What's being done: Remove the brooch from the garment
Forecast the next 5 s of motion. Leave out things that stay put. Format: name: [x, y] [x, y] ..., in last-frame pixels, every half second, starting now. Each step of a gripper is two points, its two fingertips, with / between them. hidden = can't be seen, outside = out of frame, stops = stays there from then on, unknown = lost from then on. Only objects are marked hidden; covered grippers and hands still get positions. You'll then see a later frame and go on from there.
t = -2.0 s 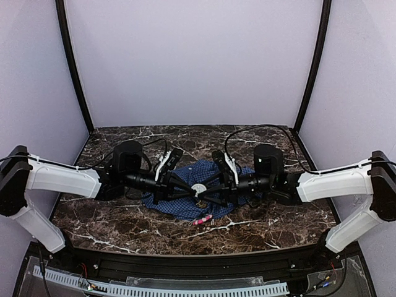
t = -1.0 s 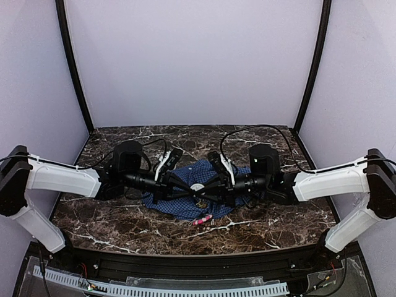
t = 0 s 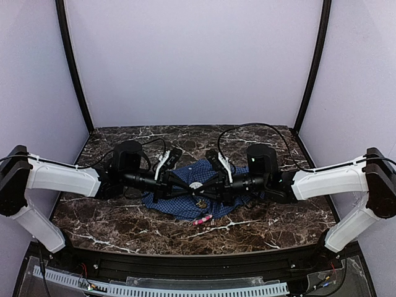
blue checkered shirt: [198, 189] [198, 189] [198, 189] [198, 189] [198, 189] [202, 188] [207, 186] stops
round brooch: [196, 189] [197, 184] [198, 185] [177, 179] [155, 173] [143, 172] [142, 175] stops
left gripper: [194, 190]/[194, 192] [194, 186]/[194, 188] [195, 186]/[195, 188] [175, 180]/[175, 182] [154, 174]/[154, 176] [144, 173]/[143, 176] [142, 175]/[141, 178] stops
right gripper: [194, 191]/[194, 192] [195, 186]/[195, 188] [203, 181]/[203, 187] [217, 181]/[217, 185] [231, 180]/[231, 184] [252, 173]/[252, 176] [269, 166]/[269, 169] stops

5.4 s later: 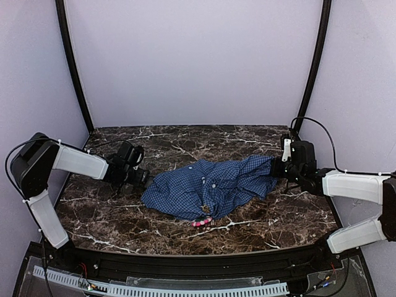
left gripper: [144, 175]/[142, 180] [148, 172]/[145, 178] [153, 169]/[149, 175] [165, 173]/[165, 181] [190, 186]/[202, 201] [199, 186]/[207, 196] [200, 189]/[206, 197] [201, 193]/[204, 197] [199, 192]/[203, 197] [193, 189]/[201, 199] [187, 186]/[200, 201]
right gripper: [271, 165]/[271, 169] [271, 165]/[271, 169] [271, 165]/[271, 168] [265, 165]/[268, 171] [250, 165]/[258, 177] [223, 204]/[228, 210] [212, 212]/[216, 216] [205, 210]/[207, 213] [203, 204]/[204, 206] [205, 190]/[206, 193] [208, 177]/[209, 179]

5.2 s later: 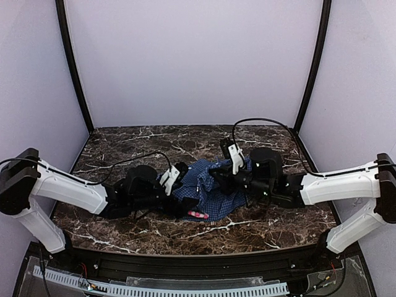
pink flower brooch: [198, 214] [204, 207] [204, 206] [204, 206] [200, 206] [197, 207] [196, 207] [197, 205] [196, 203] [195, 202] [194, 200]
left gripper: [184, 184]/[199, 202] [194, 173]/[211, 192] [203, 178]/[210, 189] [207, 183]/[207, 186] [206, 183]/[206, 186] [203, 184]/[203, 186] [199, 182]/[199, 184] [197, 179]/[197, 181] [198, 177]/[198, 179] [197, 176]/[197, 178] [198, 173]/[198, 175]
right gripper: [209, 170]/[210, 173] [215, 165]/[216, 167] [218, 164]/[218, 166] [218, 164]/[219, 166] [216, 155]/[217, 157] [209, 161]/[212, 165] [216, 170]/[213, 177] [216, 182]/[212, 188] [207, 189]/[207, 192] [203, 188]/[203, 190] [202, 188]/[202, 190]

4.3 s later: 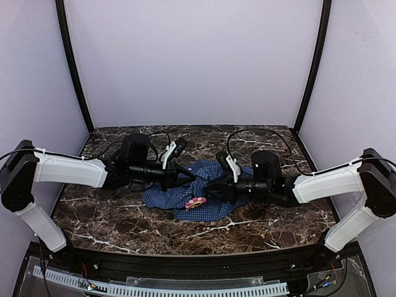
pink flower brooch: [196, 202] [195, 201] [192, 199] [188, 189] [187, 179] [187, 173] [186, 171] [182, 170] [171, 166] [179, 187] [186, 193]
left gripper: [196, 177]/[196, 179] [198, 174]/[198, 176] [196, 169]/[199, 175] [178, 155]/[190, 171] [179, 157]/[192, 173] [189, 165]/[197, 177] [193, 171]/[195, 174] [190, 170]/[191, 173] [178, 166]/[180, 169] [184, 152]/[194, 169] [191, 156]/[197, 169]
right gripper: [204, 188]/[204, 191] [202, 188]/[202, 190] [200, 185]/[200, 188] [197, 174]/[197, 176] [194, 165]/[195, 167] [199, 163]/[196, 167] [215, 167]/[204, 174] [206, 168]/[203, 172] [211, 161]/[211, 163] stops

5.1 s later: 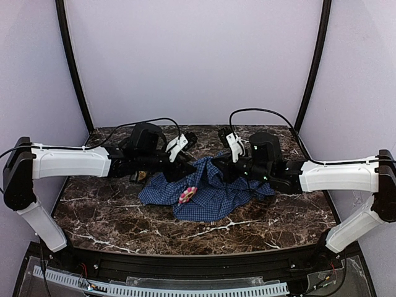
pink flower brooch: [187, 194] [187, 195] [189, 194] [190, 190] [189, 190] [192, 195] [195, 200] [197, 199] [197, 193] [201, 188] [205, 182]
left gripper: [193, 159]/[197, 169] [194, 166]/[194, 169] [198, 169]/[198, 171] [200, 165]/[200, 167] [200, 166]/[200, 168] [198, 164]/[202, 173] [195, 163]/[204, 178] [198, 163]/[210, 177] [204, 172]/[215, 176] [208, 171]/[215, 173] [211, 168]/[213, 170]
right gripper: [211, 160]/[212, 162] [212, 159]/[213, 161] [215, 160]/[215, 163] [223, 165]/[216, 170] [210, 170]/[202, 175] [207, 167]/[203, 171] [206, 164]/[205, 167] [209, 159]/[210, 163] [212, 154]/[213, 157] [216, 147]/[217, 151] [221, 141]/[221, 144]

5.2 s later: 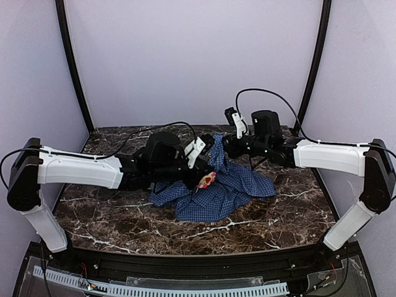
pink flower brooch: [207, 180] [195, 182] [193, 182] [193, 187] [196, 184] [200, 177] [201, 173] [201, 175] [194, 181] [188, 184] [188, 184]
left gripper: [212, 167]/[213, 170] [202, 168]/[202, 170] [201, 169]/[201, 170] [202, 173]/[202, 175] [193, 162]/[201, 174] [193, 155]/[207, 169] [203, 157]/[210, 164] [208, 159]/[209, 163] [204, 163]/[204, 166] [200, 165]/[200, 167] [200, 165]/[200, 167]
right gripper: [222, 139]/[223, 142] [226, 157]/[224, 160] [228, 167]/[226, 172] [209, 167]/[208, 172] [205, 156]/[204, 160] [207, 148]/[207, 151] [208, 146]/[208, 148] [209, 146]/[209, 149] [212, 146]/[213, 149] [215, 156]/[213, 161] [217, 173]/[209, 181]

